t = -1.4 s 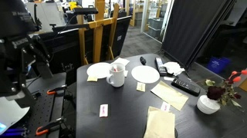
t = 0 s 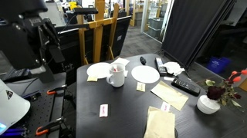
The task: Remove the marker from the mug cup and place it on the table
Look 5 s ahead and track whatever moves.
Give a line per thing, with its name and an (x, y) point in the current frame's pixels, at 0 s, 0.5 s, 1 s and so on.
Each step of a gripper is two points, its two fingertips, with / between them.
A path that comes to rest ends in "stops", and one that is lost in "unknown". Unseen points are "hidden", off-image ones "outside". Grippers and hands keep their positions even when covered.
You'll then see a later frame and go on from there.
gripper: (52, 80)/(61, 62) (72, 50)/(79, 39) (95, 33)/(100, 25) (106, 33)/(111, 23) (105, 40)/(112, 29) (104, 45)/(112, 35) (104, 45)/(112, 35) (103, 49)/(113, 40) (99, 52)/(112, 45) (98, 52)/(113, 46) (98, 55)/(113, 49)

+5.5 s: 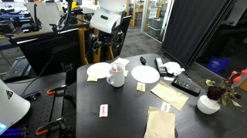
gripper: (98, 54)/(114, 50) (98, 54)/(114, 50) (99, 56)/(113, 53) (104, 60)/(117, 56) (110, 64)/(120, 61) (113, 65)/(119, 63) (112, 65)/(118, 64) (111, 66)/(117, 64) (111, 67)/(117, 65) (112, 68)/(117, 67) (112, 69)/(118, 68)

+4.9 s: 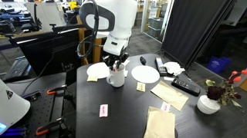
red-capped marker: (117, 74) (117, 73) (118, 72) (118, 71) (116, 66) (113, 62) (113, 60) (123, 69) (131, 76) (133, 77) (138, 80)
gripper: (112, 69)/(117, 68) (113, 69)/(118, 68) (114, 69)/(117, 68) (114, 64)/(117, 63) (109, 53)/(113, 52) (104, 44)/(109, 42) (109, 51)/(114, 49) (122, 64)/(127, 63) (128, 70)/(133, 69) (129, 71)/(134, 71) (138, 71)/(143, 72)

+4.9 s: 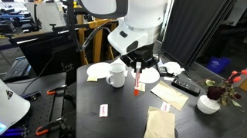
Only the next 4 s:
red-capped marker: (137, 79) (138, 82) (139, 85) (139, 90) (138, 96) (138, 100) stops
gripper: (136, 71)/(141, 72) (141, 71)/(146, 72) (140, 79)/(144, 80) (140, 86)/(144, 87) (141, 88)/(146, 90) (138, 85)/(153, 92) (142, 74)/(161, 81) (138, 56)/(161, 62) (134, 52)/(157, 57)

